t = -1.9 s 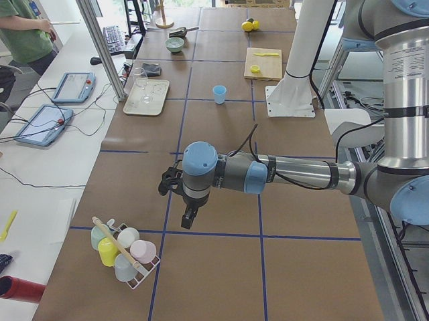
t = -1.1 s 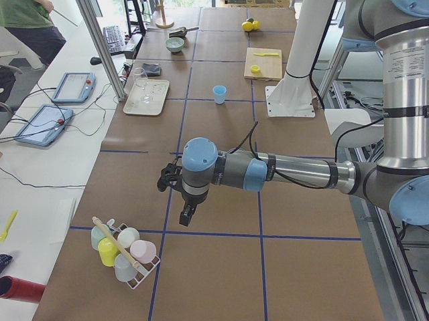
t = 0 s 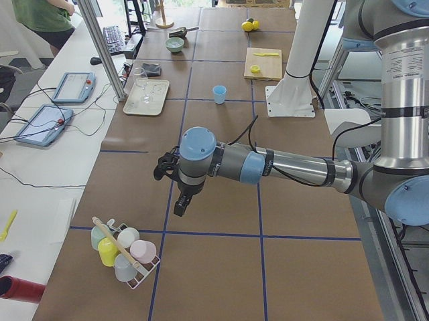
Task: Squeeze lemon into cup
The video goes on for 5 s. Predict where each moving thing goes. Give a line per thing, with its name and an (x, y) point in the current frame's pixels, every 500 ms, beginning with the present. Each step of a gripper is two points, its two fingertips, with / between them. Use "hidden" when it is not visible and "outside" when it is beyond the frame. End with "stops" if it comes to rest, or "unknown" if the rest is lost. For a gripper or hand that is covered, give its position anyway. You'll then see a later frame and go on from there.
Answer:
robot's right gripper: (215, 8)/(213, 4) (220, 20)/(218, 14) (235, 40)/(234, 34) (251, 57)/(250, 50) (256, 67)/(255, 61) (257, 71)/(255, 64) (256, 73)/(254, 66) (255, 73)/(254, 66) (254, 73)/(253, 67) (254, 73)/(254, 68) (249, 70)/(249, 66)

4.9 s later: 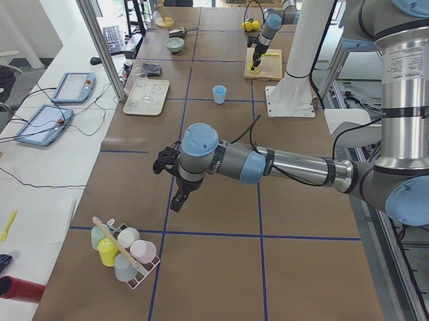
yellow lemon slice: (251, 66) (243, 61) (234, 55) (226, 56) (219, 65) (215, 74) (218, 81) (219, 85) hidden hidden hidden
robot's left gripper: (177, 208)/(190, 187) (177, 209)/(190, 188) (174, 205)/(188, 185) (172, 203)/(186, 184) (172, 204)/(186, 184) (173, 205)/(186, 185) (173, 205)/(186, 185) (173, 204)/(186, 184) (172, 203)/(185, 183) (162, 192)/(178, 174) (147, 171)/(167, 156)
robot's right gripper: (251, 71)/(251, 67) (243, 65)/(244, 61) (235, 61)/(236, 58) (226, 60)/(226, 57) (218, 69)/(218, 66) (216, 82)/(217, 78) (219, 88)/(220, 85) (220, 90)/(221, 81) (218, 86)/(218, 76) (206, 60)/(203, 52) (201, 31)/(199, 23)

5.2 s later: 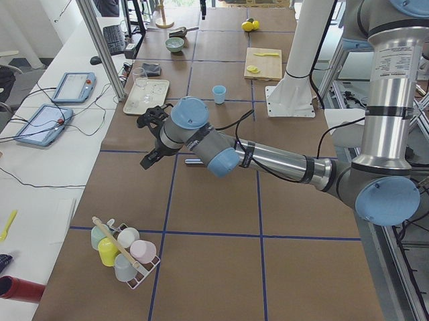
metal muddler with black tip: (206, 162) (206, 162) (206, 162) (206, 162) (206, 162) (206, 162) (206, 161) (206, 160) (204, 153) (195, 124) (196, 101)
robot's left gripper: (147, 165)/(167, 150) (159, 152)/(175, 138) (171, 158)/(180, 143) (185, 158)/(187, 149) (187, 163)/(189, 154) (190, 165)/(192, 156) (191, 166)/(193, 158) (192, 165)/(193, 160) (192, 158)/(193, 154) (182, 124)/(185, 121) (181, 84)/(185, 81)
robot's right gripper: (203, 22)/(202, 14) (214, 8)/(213, 3) (222, 9)/(221, 3) stops

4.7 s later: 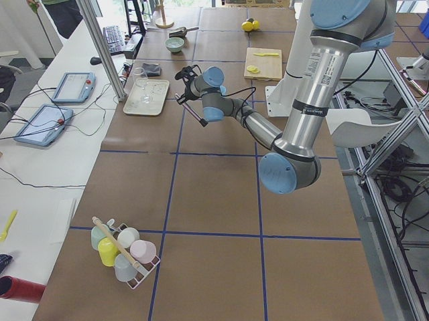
metal muddler with black tip: (191, 110) (200, 92) (210, 74) (214, 71) (216, 75) (218, 78) (213, 74) (206, 70) (198, 85) (190, 101) (191, 121)
robot's left gripper: (179, 104)/(183, 101) (185, 70)/(189, 68) (201, 60)/(206, 59) (211, 54)/(215, 53) (211, 59)/(216, 58) (213, 66)/(217, 65) (212, 64)/(216, 63) (200, 58)/(205, 56) (186, 62)/(190, 61) (178, 88)/(182, 86) (178, 123)/(181, 120)

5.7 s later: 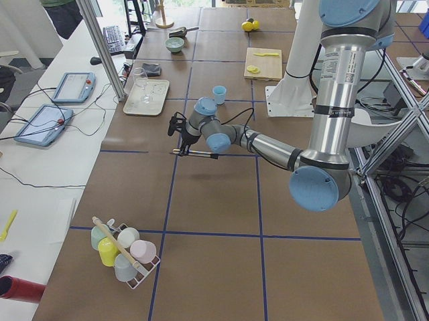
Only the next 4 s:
metal muddler with black tip: (195, 154) (204, 157) (209, 159) (210, 160) hidden hidden hidden hidden hidden
robot's left gripper: (181, 155)/(182, 151) (189, 161)/(190, 157) (196, 162)/(197, 157) (196, 163)/(197, 157) (190, 163)/(196, 151) (165, 179)/(176, 163) (169, 215)/(179, 195) (189, 232)/(196, 209) (183, 224)/(191, 201)

